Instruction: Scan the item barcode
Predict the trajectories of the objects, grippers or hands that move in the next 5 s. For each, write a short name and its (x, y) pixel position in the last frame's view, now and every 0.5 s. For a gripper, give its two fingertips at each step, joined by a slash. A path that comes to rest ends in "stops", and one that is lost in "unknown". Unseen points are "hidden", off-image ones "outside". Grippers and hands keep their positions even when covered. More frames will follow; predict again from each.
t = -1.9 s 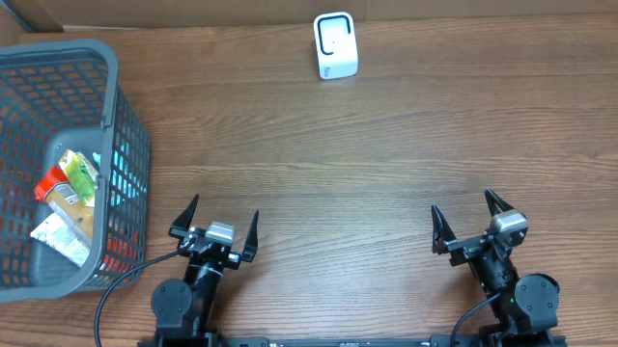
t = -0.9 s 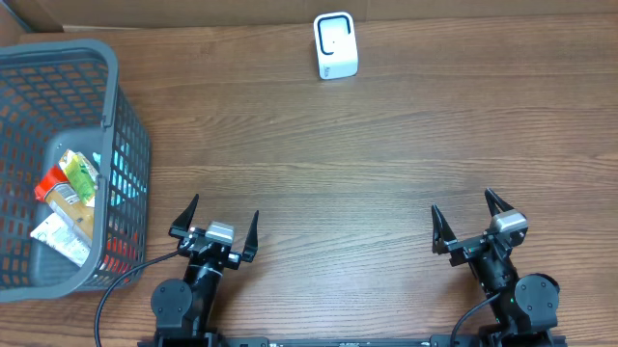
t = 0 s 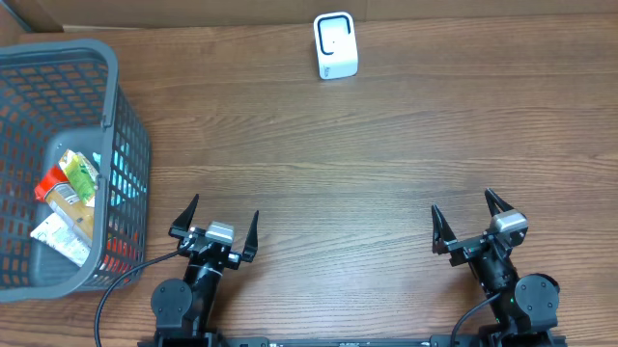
robot's left gripper: (203, 198)/(253, 216) (203, 198)/(253, 216) (203, 198)/(253, 216) (203, 198)/(253, 216) (203, 198)/(253, 216) (203, 198)/(253, 216) (205, 197)/(255, 216) (189, 184)/(249, 209) (190, 133)/(248, 157) (81, 177)/(128, 134) (24, 221)/(53, 164)
robot's right gripper: (437, 205)/(486, 192) (437, 205)/(486, 192) (437, 205)/(486, 192) (437, 205)/(486, 192) (437, 205)/(486, 192) (437, 205)/(486, 192) (436, 205)/(485, 192) (457, 204)/(510, 183) (447, 169)/(499, 157) (434, 178)/(481, 170) (428, 175)/(475, 171)

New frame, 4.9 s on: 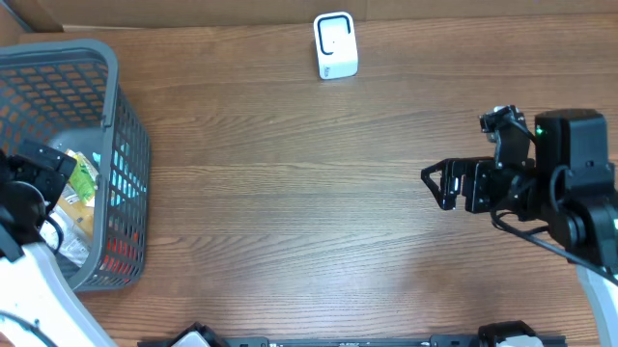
orange spaghetti packet: (86, 222) (86, 222) (86, 222) (89, 222) (51, 170) (81, 140) (99, 206) (99, 206) (99, 206) (99, 205) (88, 192)
robot's left gripper: (23, 218)/(52, 160) (43, 231)/(72, 180) (95, 250)/(112, 223) (100, 238)/(101, 237) (23, 166)/(23, 165) (103, 82)/(103, 82) (174, 98)/(185, 96) (3, 156)/(41, 115) (31, 209)/(68, 170) (83, 213)/(120, 185) (106, 199)/(108, 198)
robot's right gripper: (430, 177)/(477, 171) (423, 175)/(469, 173) (423, 175)/(470, 173) (423, 175)/(470, 173) (423, 175)/(469, 172) (423, 175)/(469, 172) (423, 173)/(469, 170) (423, 172)/(469, 170) (423, 172)/(469, 169) (422, 171)/(469, 169) (417, 170)/(463, 170)

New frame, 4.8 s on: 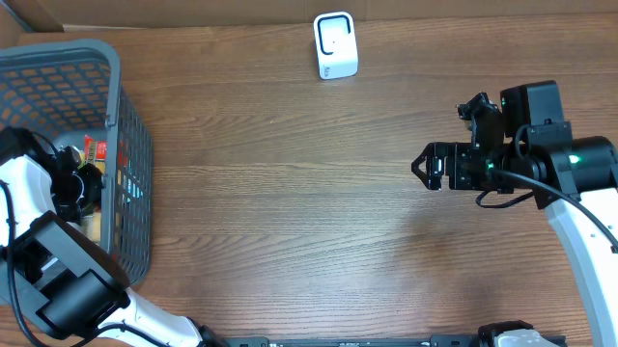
orange spaghetti packet: (99, 204) (71, 174) (46, 123) (149, 119) (232, 159) (286, 198) stops
robot's left gripper: (99, 205)/(111, 196) (81, 182)/(84, 180) (29, 104)/(32, 102) (165, 102)/(169, 102) (272, 156)/(276, 155) (270, 169)/(290, 163) (72, 97)/(105, 72) (27, 221)/(41, 190) (78, 271)/(92, 243) (87, 281)/(105, 247) (100, 266)/(101, 265)

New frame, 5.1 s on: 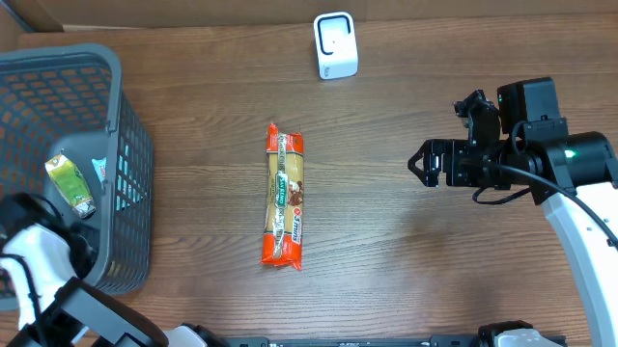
white tube with gold cap: hidden (31, 160) (193, 87) (316, 163) (327, 190) stops
green snack pouch: (71, 186) (69, 185) hidden (69, 185) (69, 185) (69, 185) (69, 185) (69, 185) hidden hidden (58, 137)
robot's left gripper: (91, 257)/(92, 255) (10, 140)/(11, 139) (202, 113)/(203, 112) (313, 178)/(314, 177) (316, 189)/(330, 186) (183, 62)/(212, 52) (9, 140)/(32, 118) (41, 196)/(70, 171) (73, 216)/(93, 200) (82, 211)/(83, 211) (42, 140)/(43, 139)

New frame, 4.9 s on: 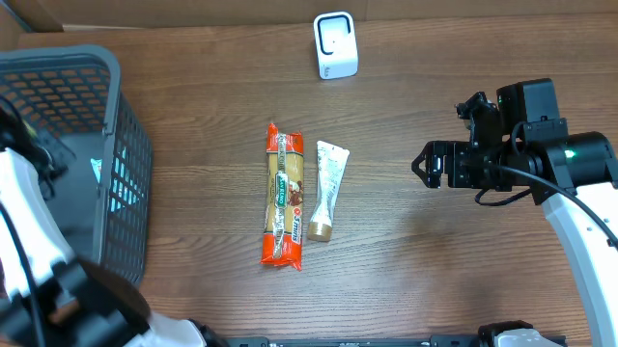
green snack pouch: (35, 146) (152, 103) (279, 161) (314, 184) stops
teal packet: (115, 184) hidden (115, 184) (115, 184) (115, 184) (115, 184) (115, 184) (115, 184) (113, 178) (112, 173) (110, 172)
robot's left gripper: (54, 170)/(54, 169) (155, 123)/(156, 123) (293, 195)/(293, 195) (294, 208)/(312, 206) (169, 111)/(204, 100) (23, 180)/(48, 149) (71, 191)/(93, 173) (97, 199)/(111, 187) (97, 194)/(113, 180) (102, 194)/(116, 180) (104, 189)/(119, 175)

